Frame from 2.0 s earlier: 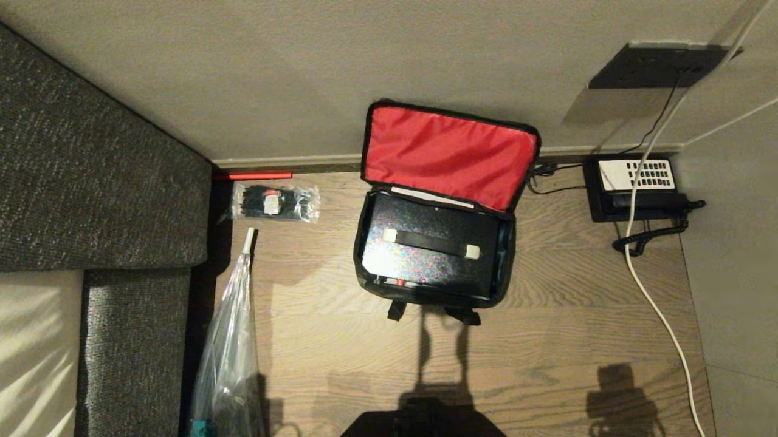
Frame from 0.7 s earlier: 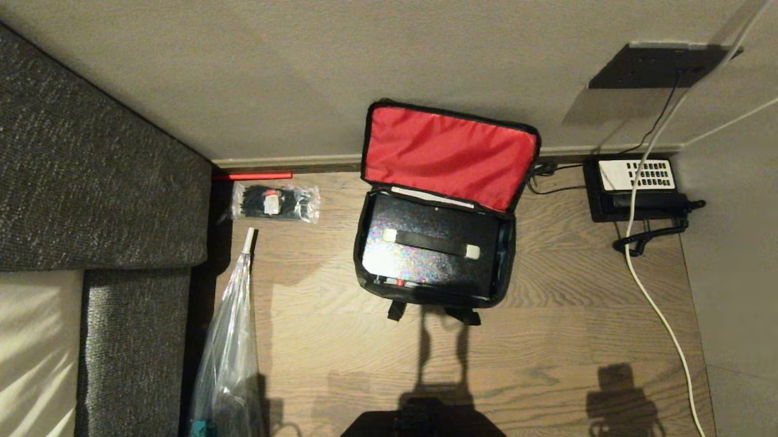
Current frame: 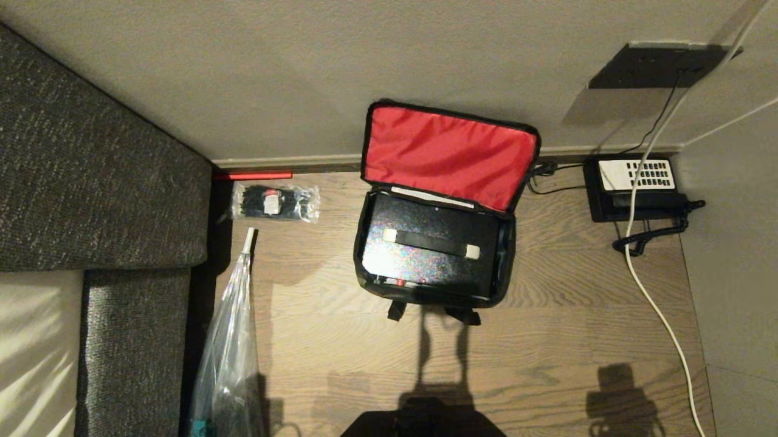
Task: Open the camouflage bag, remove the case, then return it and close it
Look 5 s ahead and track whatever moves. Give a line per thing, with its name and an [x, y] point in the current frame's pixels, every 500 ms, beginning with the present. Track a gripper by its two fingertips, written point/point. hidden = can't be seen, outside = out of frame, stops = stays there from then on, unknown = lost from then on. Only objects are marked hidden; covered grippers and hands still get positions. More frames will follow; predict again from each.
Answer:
robot's right gripper: outside outside outside outside outside outside outside [583, 180]/[585, 182] [552, 122]/[557, 143] [549, 125]/[552, 147] [525, 129]/[525, 157]

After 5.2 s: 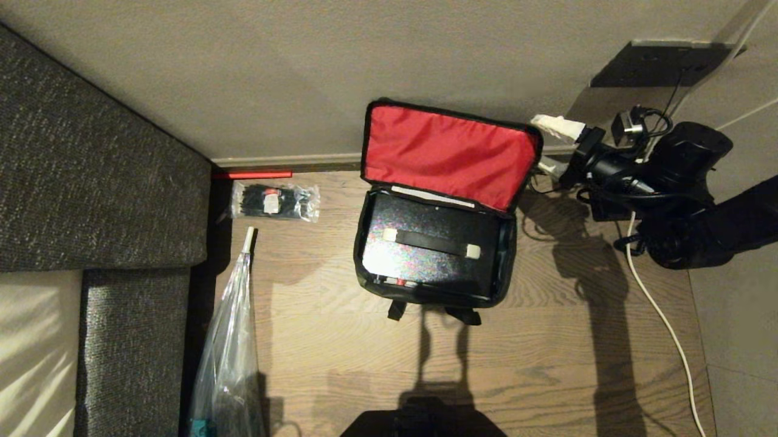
camouflage bag with red lining: [441, 209] [440, 212] [441, 209] [441, 209] [441, 209] [441, 209] [441, 209] [442, 209] [442, 211] [437, 238] [430, 242]
robot's right gripper: [529, 120]/[526, 154] [549, 126]/[536, 175] [560, 176]/[541, 229] [554, 148]/[551, 180] [536, 140]/[542, 160] [514, 147]/[524, 158] [511, 155]/[522, 163] [514, 156]/[520, 161] [517, 166]/[517, 167] [513, 211]/[513, 211] [514, 263]/[515, 257]

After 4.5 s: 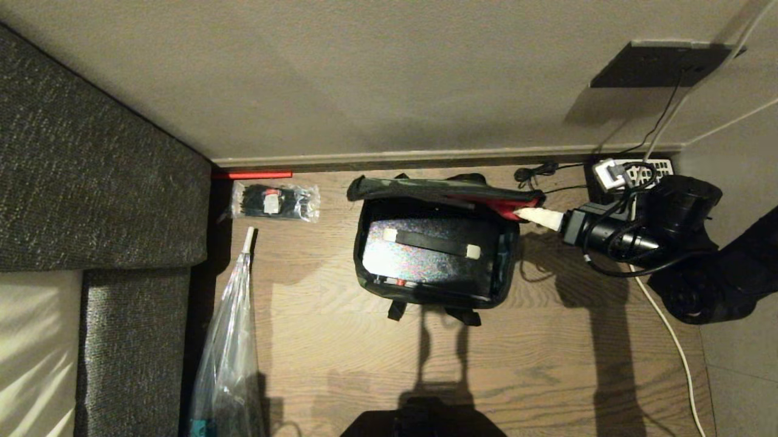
camouflage bag with red lining: [436, 240] [430, 243] [432, 244] [432, 244] [432, 244] [432, 244] [432, 244] [432, 244] [432, 244] [431, 246] [429, 256]
robot's right gripper: [513, 213]/[513, 213] [515, 267]/[516, 260] [533, 293]/[530, 286] [590, 324]/[583, 318] [697, 391]/[697, 390] outside outside outside stops

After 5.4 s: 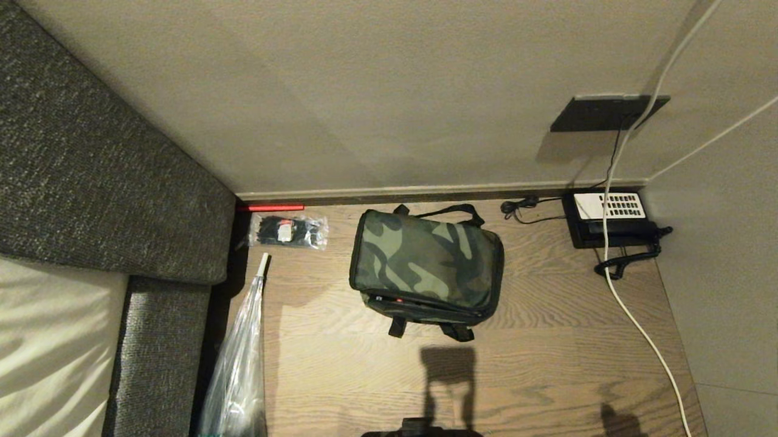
camouflage bag with red lining: [427, 268] [425, 285] [423, 302] [422, 318] [422, 335] [422, 353] [422, 370] [422, 381] stops

